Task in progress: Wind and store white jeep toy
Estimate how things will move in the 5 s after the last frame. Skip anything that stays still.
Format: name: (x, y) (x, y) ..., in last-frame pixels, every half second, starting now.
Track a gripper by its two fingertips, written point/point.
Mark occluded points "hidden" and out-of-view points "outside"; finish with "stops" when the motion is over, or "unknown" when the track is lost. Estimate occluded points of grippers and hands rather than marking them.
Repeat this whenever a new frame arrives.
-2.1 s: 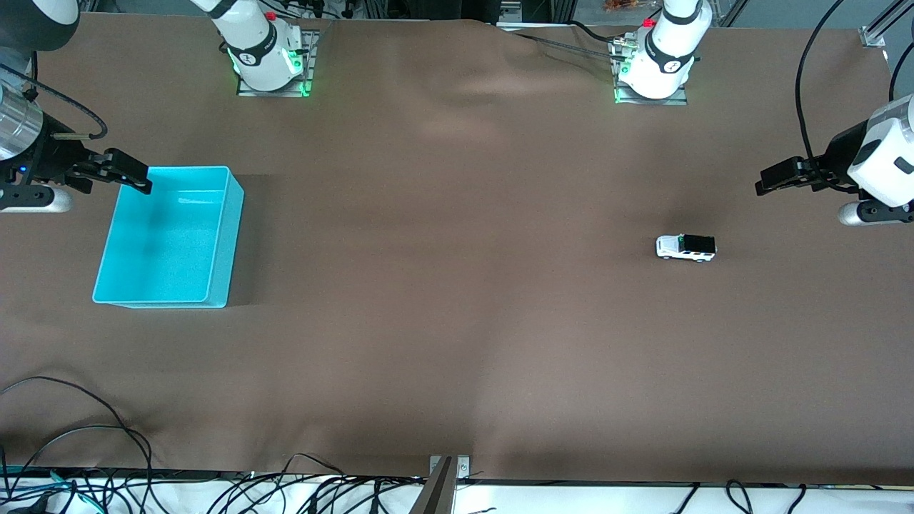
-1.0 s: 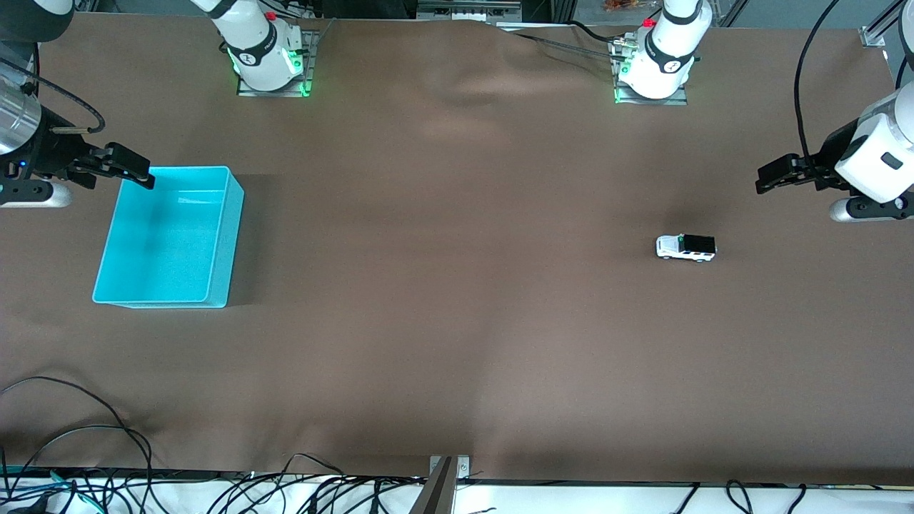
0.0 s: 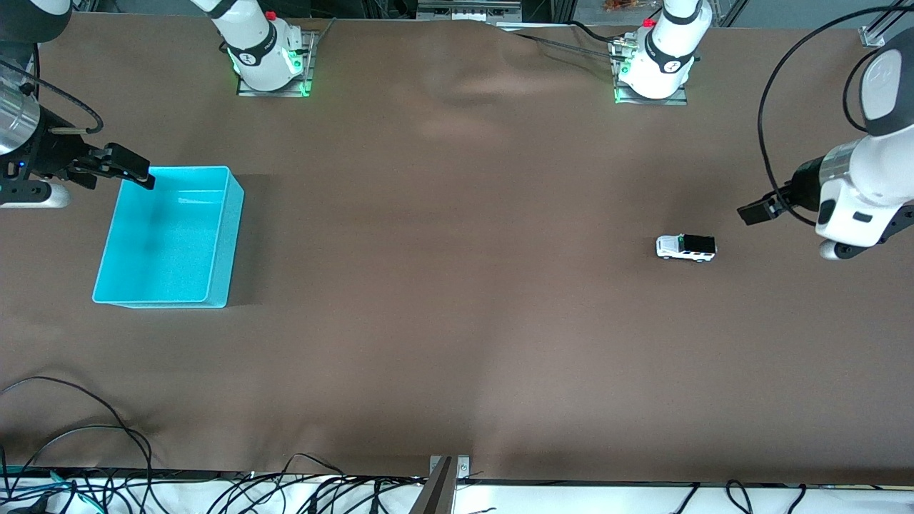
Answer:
white jeep toy: (685, 247) (685, 247) (685, 247) (685, 247) (685, 247) (670, 248) (655, 249) (646, 250) (648, 251) (649, 251) (665, 252)
robot's left gripper: (742, 212)/(786, 188) (723, 243)/(743, 201) (703, 255)/(708, 214) (701, 260)/(699, 223) (699, 262)/(696, 227) (694, 258)/(693, 239) (675, 261)/(674, 242) (642, 256)/(640, 237) (636, 256)/(635, 237) (652, 258)/(650, 239) (681, 261)/(679, 242)

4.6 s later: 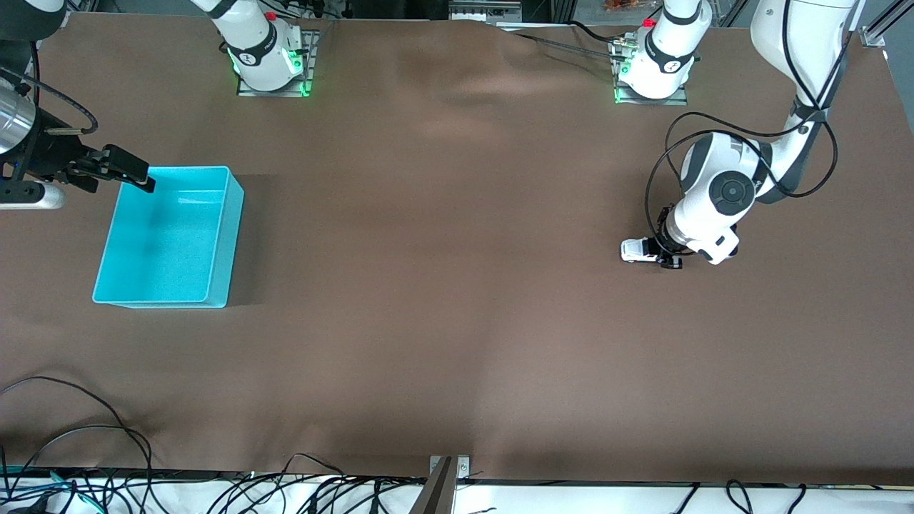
white jeep toy: (650, 251) (669, 252) (687, 253) (707, 253) (732, 252) (711, 248) (678, 244) (621, 238) (528, 229) (430, 221) (327, 214)
robot's left gripper: (658, 259)/(657, 240) (684, 261)/(682, 242) (696, 261)/(695, 243) (715, 261)/(715, 243) (745, 260)/(745, 241) (752, 263)/(751, 235) (820, 273)/(825, 233) (855, 273)/(878, 233) (868, 255)/outside (853, 247)/(905, 228) (838, 204)/(894, 202)

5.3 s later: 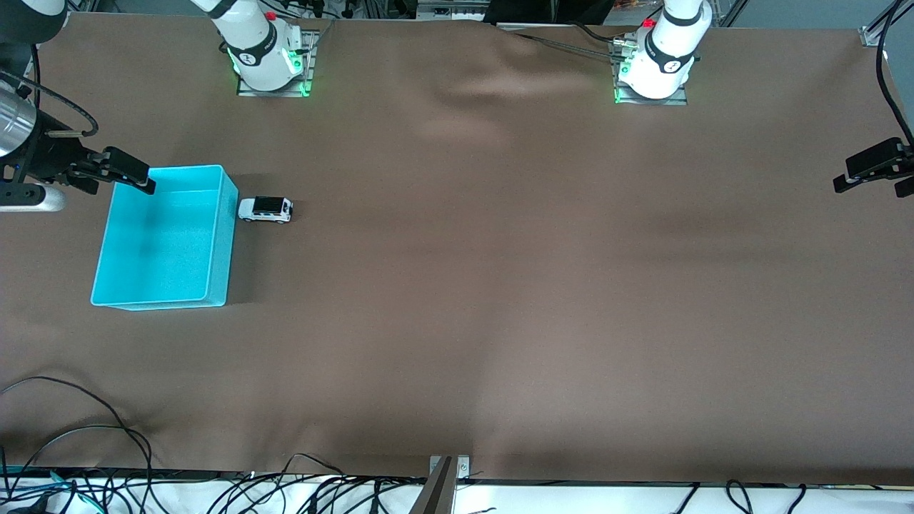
robot's left gripper: (838, 186)/(895, 190) (846, 185)/(900, 186) (810, 187)/(864, 191) (768, 187)/(821, 194) stops
robot's right gripper: (99, 189)/(151, 189) (99, 189)/(151, 189) (99, 189)/(151, 189) (102, 184)/(154, 186) (108, 184)/(159, 186) (127, 189)/(175, 192) (159, 196)/(202, 200) (207, 198)/(246, 207) (241, 194)/(271, 212) (250, 195)/(268, 223) (256, 183)/(268, 214)

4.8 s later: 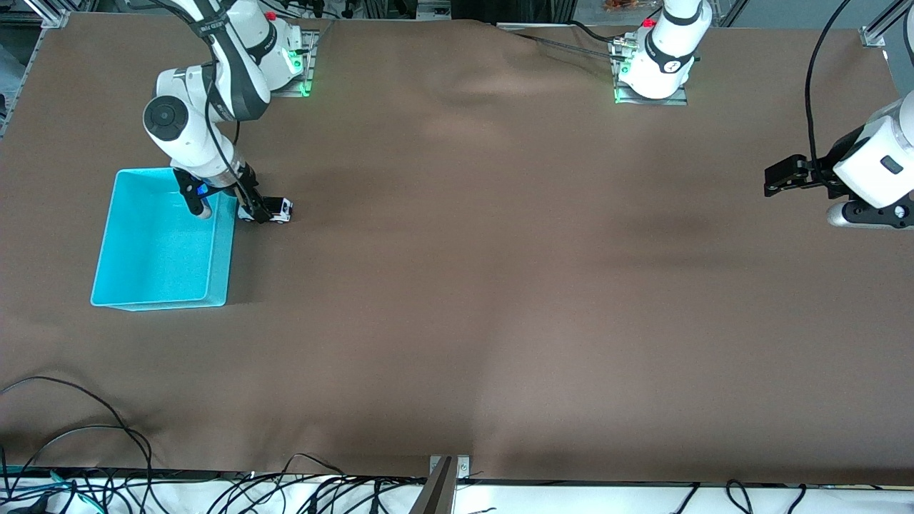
white jeep toy: (266, 210) (266, 210) (266, 210) (266, 210) (266, 210) (266, 210) (266, 218) (266, 228) (260, 226) (214, 223) (157, 211)
robot's right gripper: (254, 187)/(268, 217) (256, 182)/(267, 213) (260, 188)/(268, 220) (263, 191)/(268, 223) (264, 193)/(267, 223) (266, 202)/(267, 219) (260, 211)/(260, 229) (265, 225)/(263, 243) (257, 215)/(262, 235) (207, 211)/(220, 227) (146, 203)/(165, 212)

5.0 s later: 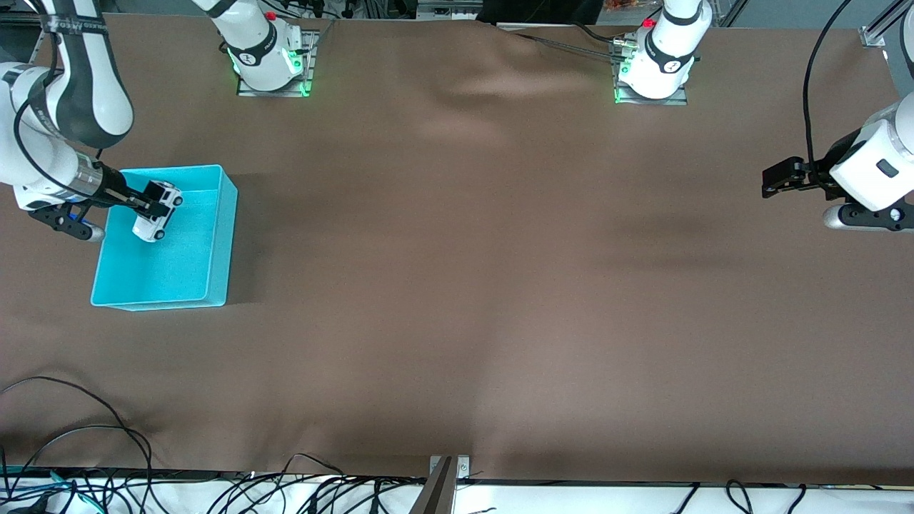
white jeep toy: (157, 211) (159, 217) (160, 223) (164, 228) stops
robot's right gripper: (146, 203)/(165, 212) (146, 210)/(167, 215) (146, 222)/(166, 227) (147, 220)/(170, 226) (132, 214)/(167, 224) (118, 205)/(155, 215) (93, 197)/(134, 208) (72, 169)/(118, 179) (108, 173)/(160, 175) (115, 171)/(168, 173) (102, 166)/(155, 168)

